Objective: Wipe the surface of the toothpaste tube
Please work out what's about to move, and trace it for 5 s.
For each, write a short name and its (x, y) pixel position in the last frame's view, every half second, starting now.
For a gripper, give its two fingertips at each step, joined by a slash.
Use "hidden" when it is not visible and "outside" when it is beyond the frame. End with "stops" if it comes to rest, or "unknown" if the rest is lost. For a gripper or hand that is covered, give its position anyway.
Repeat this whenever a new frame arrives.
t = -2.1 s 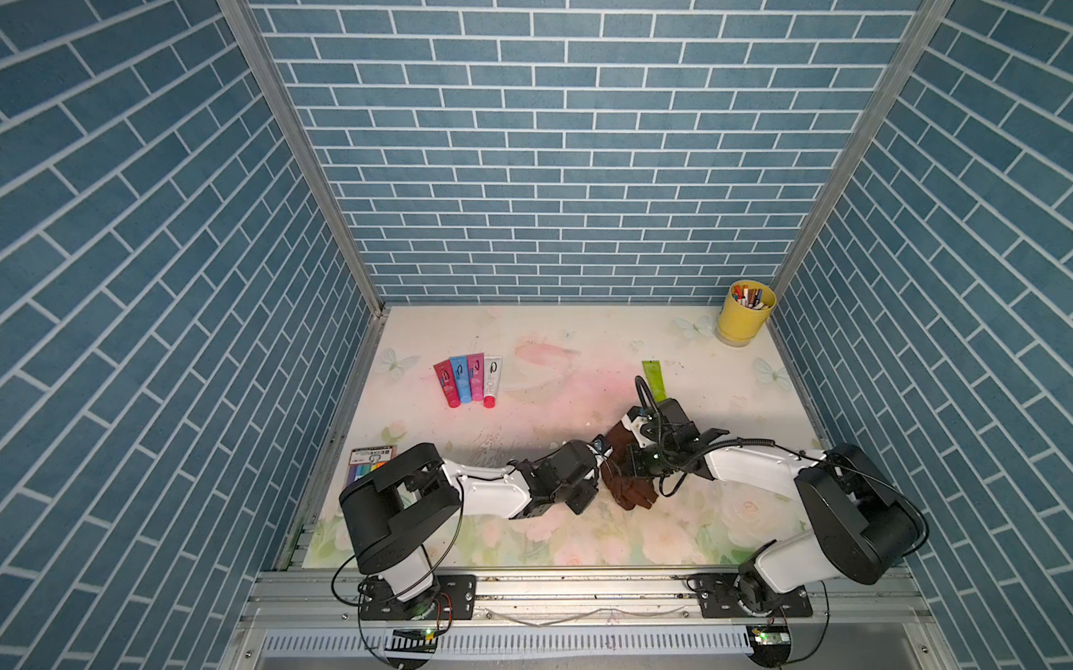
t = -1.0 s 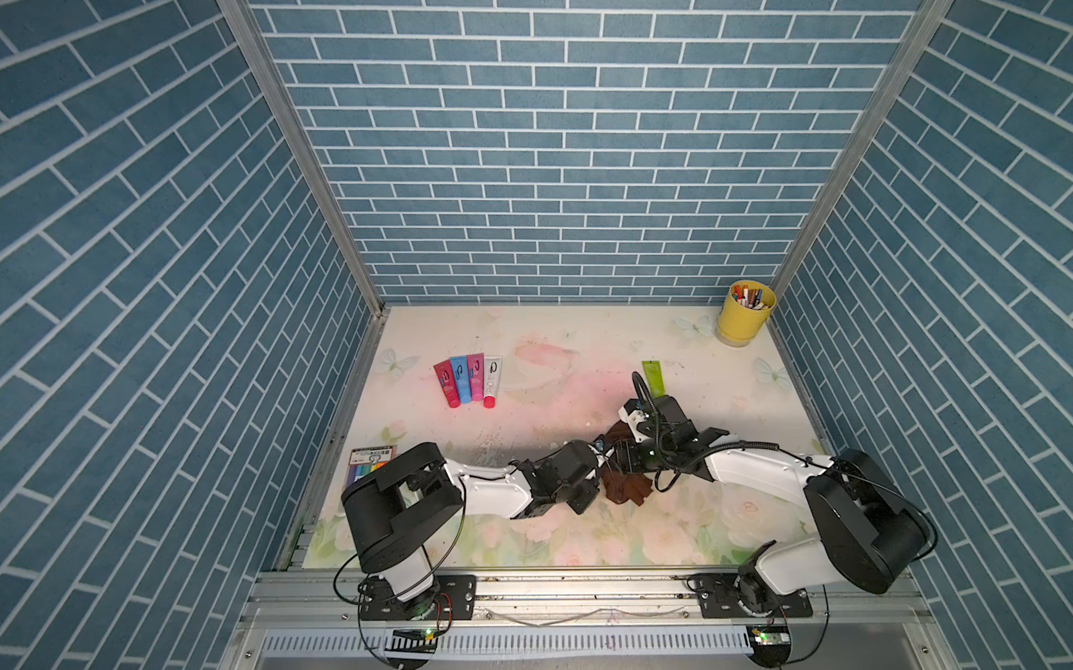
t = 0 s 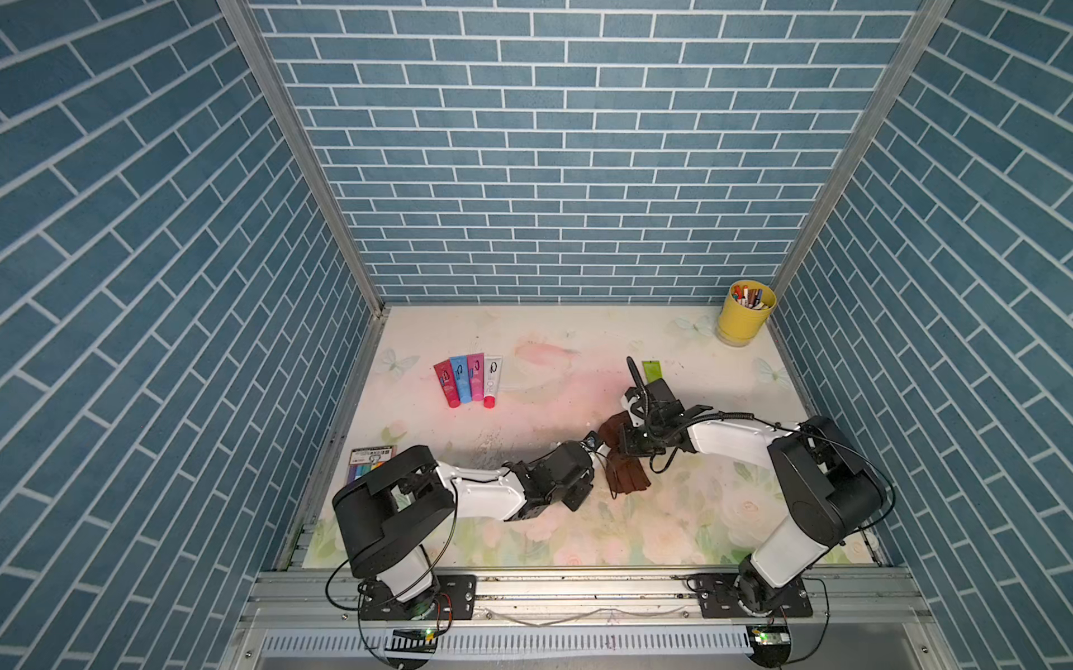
brown cloth: (622, 454) (620, 462) (620, 458) (618, 457) (617, 457) (622, 452) (630, 442) (638, 454) (646, 467) stops
robot's left gripper: (580, 472)/(589, 481) (580, 474)/(589, 483) (581, 473)/(590, 482) (580, 474)/(589, 483) (580, 472)/(589, 481) (578, 472)/(588, 481) (577, 479)/(586, 488) (588, 472)/(599, 479) (587, 453)/(604, 462) stops
robot's right gripper: (619, 447)/(621, 447) (601, 458)/(603, 457) (620, 445)/(622, 445) (601, 455)/(603, 455) (615, 444)/(617, 444) (598, 449)/(600, 449) (634, 437)/(636, 437) (646, 479)/(649, 479) (661, 478)/(663, 478) stops

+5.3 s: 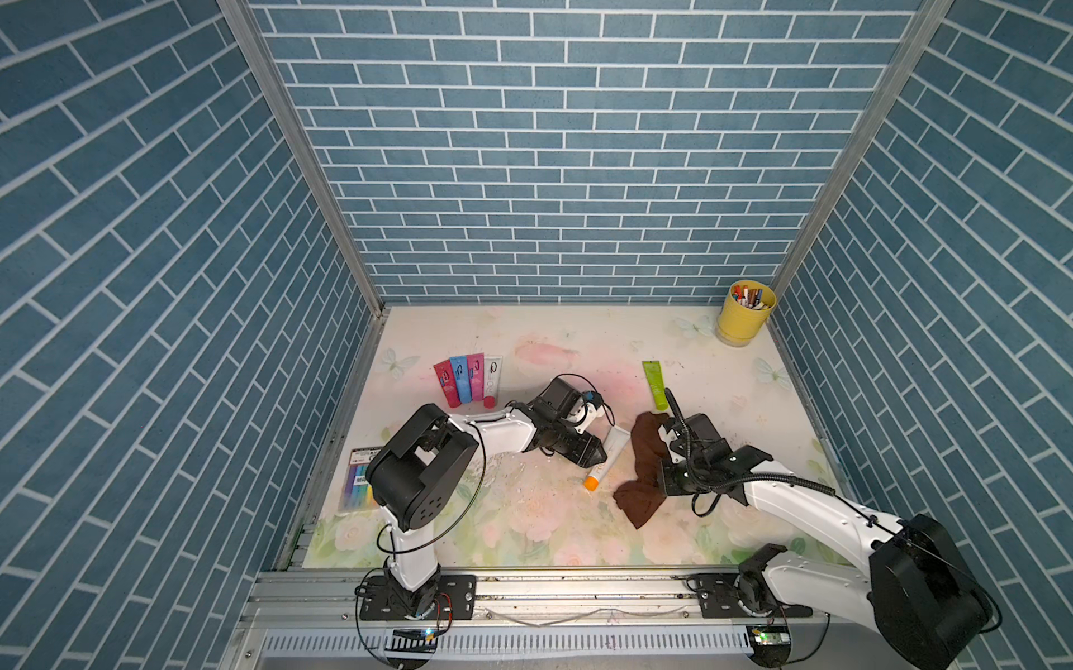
white tube with orange cap: (607, 457) (600, 453) (586, 444) (562, 427) (560, 418) (562, 424) (565, 430) (566, 431) (576, 439) (596, 456) (600, 464)
robot's left gripper: (590, 450)/(605, 459) (593, 461)/(603, 466) (598, 459)/(599, 459) (546, 437)/(547, 438) (566, 440)/(579, 450) (553, 423)/(580, 436) (532, 439)/(559, 451) (539, 447)/(561, 459) (551, 453)/(560, 459) (569, 479)/(578, 487) (577, 481)/(585, 490)
robot's right gripper: (656, 480)/(659, 480) (656, 480)/(659, 480) (656, 481)/(659, 481) (656, 480)/(659, 480) (656, 480)/(659, 480) (656, 481)/(659, 481) (656, 481)/(659, 480) (656, 481)/(659, 481) (657, 478)/(659, 478) (657, 443)/(659, 442) (632, 443)/(634, 443)

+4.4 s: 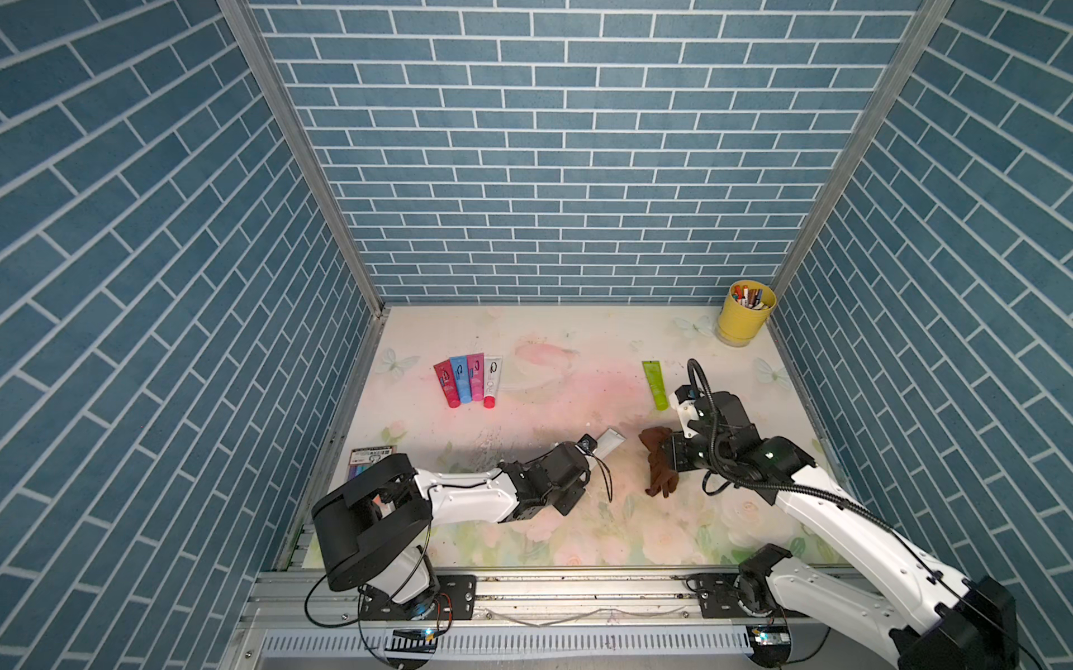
brown cloth: (661, 461) (640, 459) (635, 461) (631, 464) (630, 462) (639, 452) (632, 459) (626, 472) stops
robot's right gripper: (661, 445)/(664, 445) (635, 441)/(638, 441) (623, 452)/(625, 452) (603, 466)/(605, 466) (616, 457)/(618, 457) (630, 436)/(632, 436) (613, 453)/(615, 453) (602, 472)/(604, 471) (638, 457)/(640, 457) (603, 487)/(605, 487) (636, 445)/(638, 445)

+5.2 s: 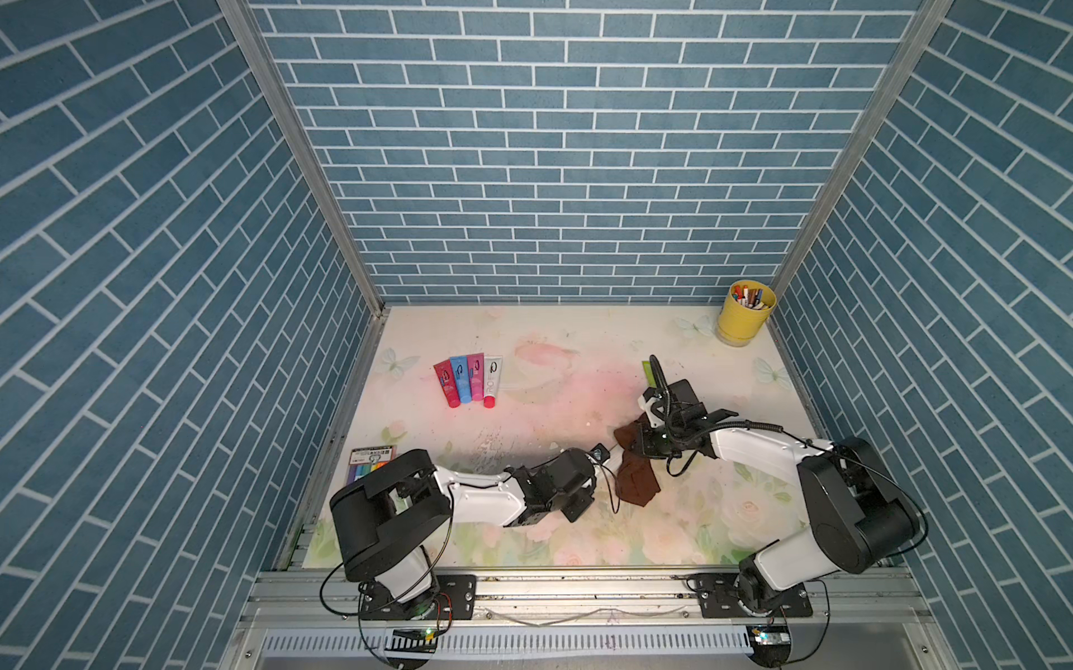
brown cloth: (635, 461) (620, 467) (621, 464) (627, 457) (618, 473) (630, 459) (624, 474) (638, 485) stops
white tube with orange cap: (602, 464) (602, 464) (602, 465) (601, 468) (599, 471) (599, 471) (595, 444) (605, 401) (622, 394) (633, 390) (637, 388)
robot's left gripper: (583, 483)/(591, 492) (582, 483)/(590, 492) (582, 483)/(590, 493) (582, 484)/(590, 493) (582, 484)/(590, 493) (582, 484)/(590, 493) (577, 465)/(586, 472) (594, 419)/(604, 423) (613, 404)/(624, 406) (623, 402)/(646, 407) (628, 393)/(651, 397)
robot's right gripper: (630, 448)/(632, 448) (596, 462)/(597, 462) (611, 454)/(612, 454) (619, 458)/(621, 458) (606, 473)/(608, 473) (636, 472)/(638, 472) (626, 494)/(628, 494) (652, 508)/(655, 508) stops

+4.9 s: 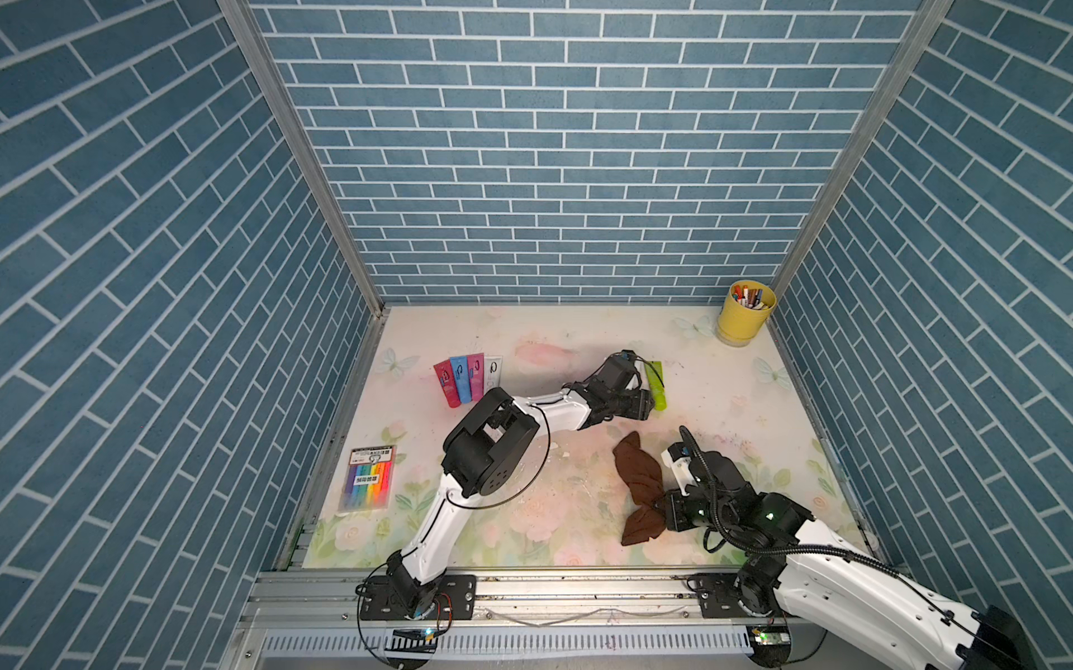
robot's left gripper: (630, 398)/(652, 402) (627, 385)/(650, 387) (632, 389)/(654, 391) (634, 386)/(656, 388) (586, 369)/(613, 373) (489, 377)/(513, 377) (477, 385)/(498, 385) (485, 389)/(503, 389) (486, 393)/(504, 393) (488, 400)/(500, 400) (520, 418)/(531, 420)

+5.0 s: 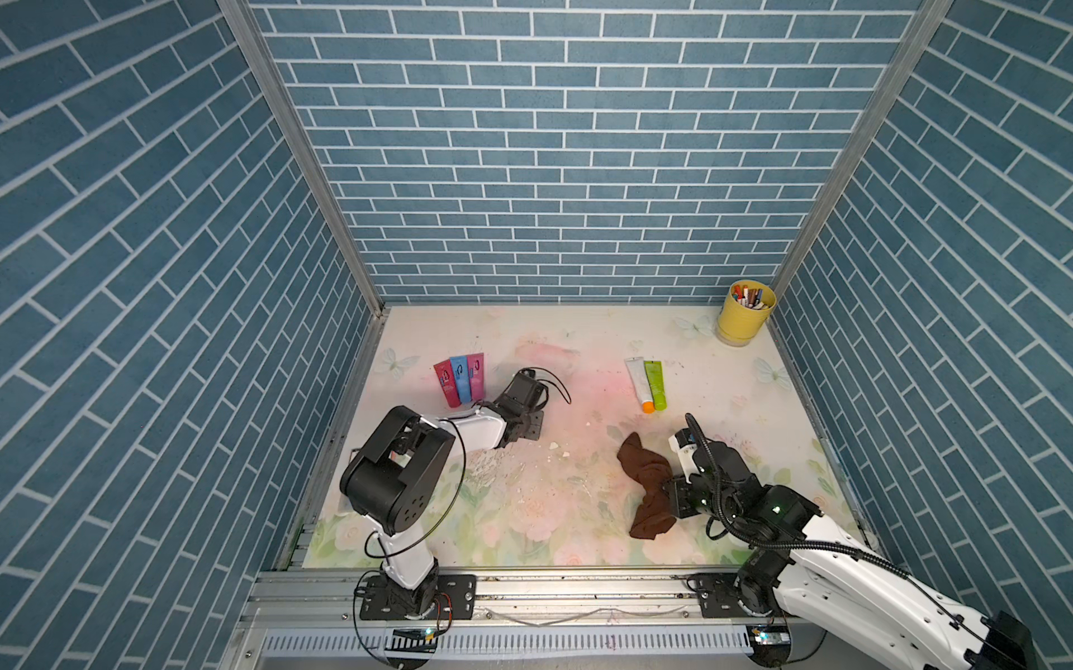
brown cloth: (649, 486) (662, 474) (653, 467) (643, 466) (636, 466) stops
white tube with pink cap: hidden (585, 435) (600, 459) stops
robot's left gripper: (519, 418)/(531, 420) (565, 459)/(575, 466) (572, 483)/(586, 497) stops
robot's right gripper: (661, 485)/(664, 485) (671, 465)/(674, 465) (658, 453)/(660, 453) (644, 445)/(646, 445) (626, 445)/(628, 444) (617, 455)/(619, 454) (610, 474)/(612, 474) (639, 455)/(641, 455) (598, 468)/(600, 467) (626, 453)/(629, 453) (601, 461)/(602, 461)

